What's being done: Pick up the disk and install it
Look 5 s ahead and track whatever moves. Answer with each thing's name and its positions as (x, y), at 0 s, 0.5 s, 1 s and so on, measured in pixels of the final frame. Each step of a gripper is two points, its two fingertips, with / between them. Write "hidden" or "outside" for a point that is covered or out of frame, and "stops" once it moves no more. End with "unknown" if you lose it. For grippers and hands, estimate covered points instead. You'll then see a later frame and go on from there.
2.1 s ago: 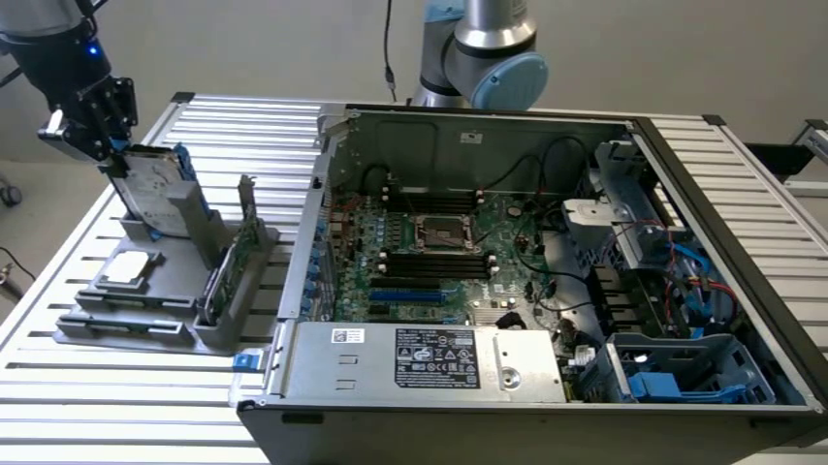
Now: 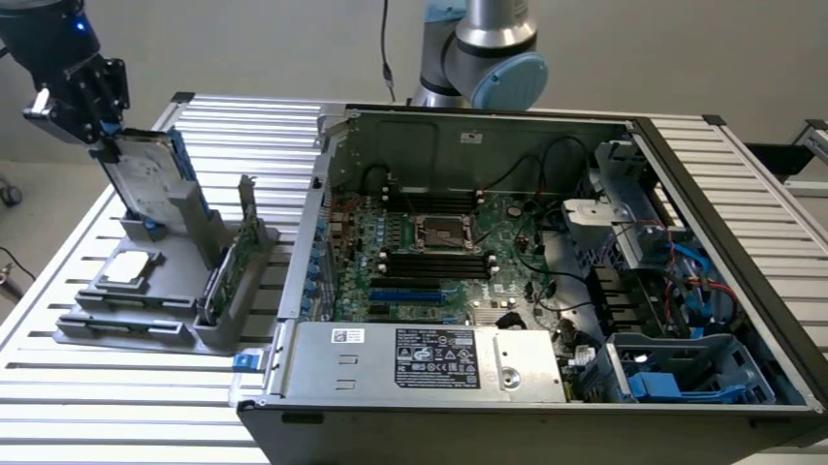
hard disk in blue caddy: (151, 182) (146, 168) (140, 154) (136, 139) (131, 122) (140, 107) (152, 92) (164, 78) (176, 63) (191, 50) (211, 41)
gripper: (124, 153)/(114, 164) (118, 141)/(107, 152) (109, 126)/(99, 137) (102, 110)/(90, 120) (96, 92)/(84, 103) (97, 74)/(84, 85) (108, 56)/(95, 67) (121, 39)/(108, 49) (136, 24)/(124, 34) (152, 11)/(140, 21) outside/(159, 9)

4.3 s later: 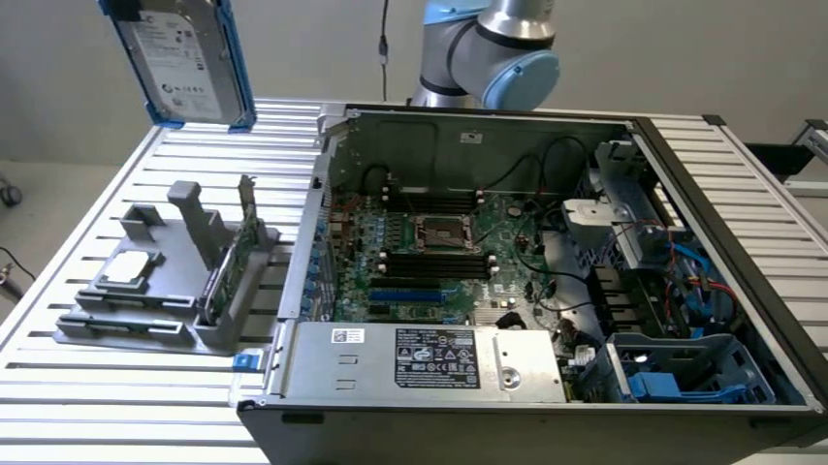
hard disk in blue caddy: (184, 54) (203, 43) (224, 40) (240, 41) (247, 48) (257, 55) (275, 62) (299, 67) (326, 72) (353, 78) (382, 84)
gripper: (146, 16)/(133, 26) (163, 3)/(152, 13) outside/(171, 6) outside/(192, 8) (208, 4)/(198, 15) (218, 11)/(208, 22) (238, 18)/(228, 29) (264, 23)/(255, 35) (290, 29)/(283, 41) (317, 34)/(311, 47) (345, 40)/(340, 53)

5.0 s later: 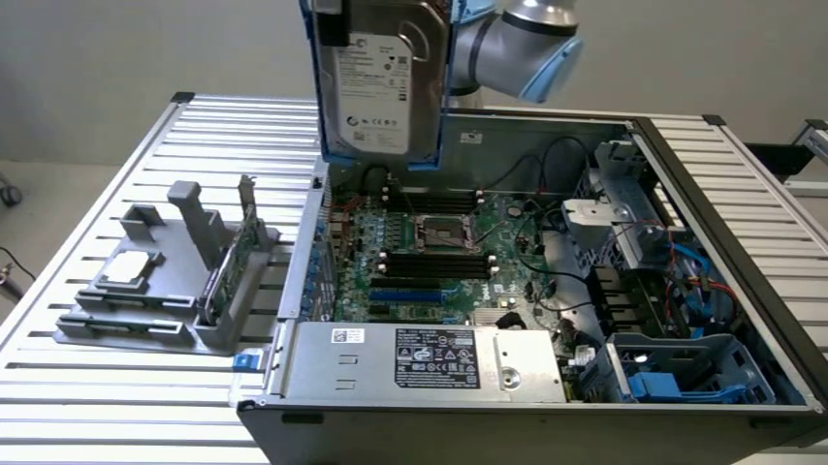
hard disk in blue caddy: (382, 84) (410, 89) (440, 94) (471, 99) (492, 112) (513, 125) (535, 139) (559, 157) (583, 174) (607, 191) (631, 207)
gripper: (345, 40)/(340, 53) (373, 45)/(369, 59) (402, 51)/(399, 65) (431, 57)/(430, 72) (453, 69)/(453, 85) (473, 84)/(474, 100) (494, 99)/(497, 116) (517, 115)/(521, 134) (539, 130)/(543, 150) (561, 146)/(567, 167) (584, 163)/(592, 185)

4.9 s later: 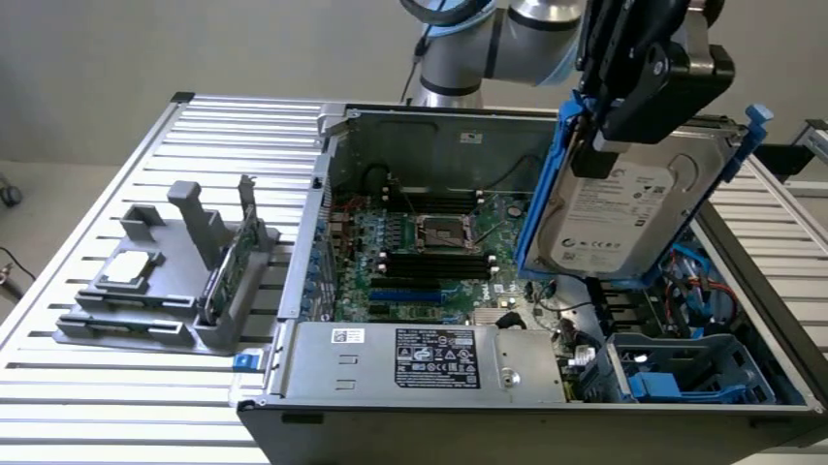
hard disk in blue caddy: (626, 204) (650, 221) (673, 239) (691, 261) (706, 279) (721, 280) (732, 282) (739, 284) (747, 287) (754, 289) (750, 293)
gripper: (580, 159)/(587, 181) (604, 176)/(612, 200) (627, 194)/(637, 219) (644, 216)/(655, 244) (662, 237)/(675, 266) (681, 238)/(696, 267) (690, 240)/(707, 269) (702, 242)/(720, 272) (719, 246)/(738, 275) (719, 251)/(739, 280) (716, 253)/(735, 282)

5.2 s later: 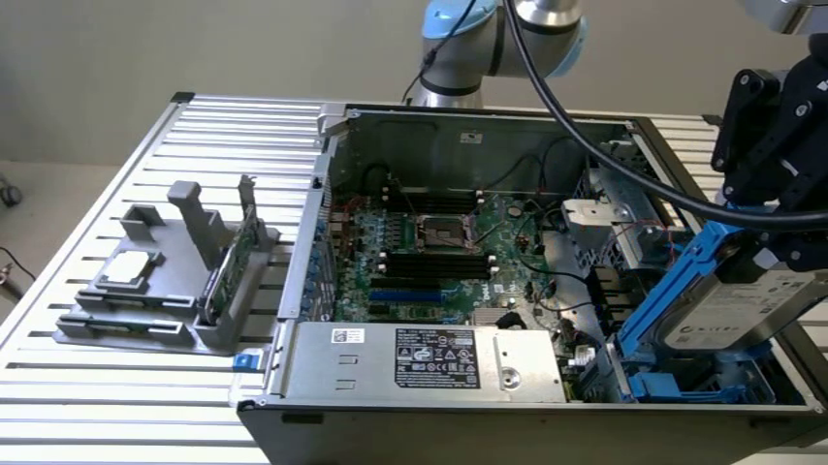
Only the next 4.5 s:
hard disk in blue caddy: (748, 294) (748, 296) (748, 298) (748, 300) (749, 302) (748, 304) (747, 306) (743, 309) (740, 311) (737, 314)
gripper: (714, 255)/(733, 284) (712, 257)/(731, 286) (714, 261)/(732, 290) (715, 263)/(733, 293) (716, 265)/(734, 295) (715, 267)/(733, 297) (715, 267)/(732, 297) (713, 269)/(730, 299) (711, 273)/(728, 303) (708, 277)/(725, 308)

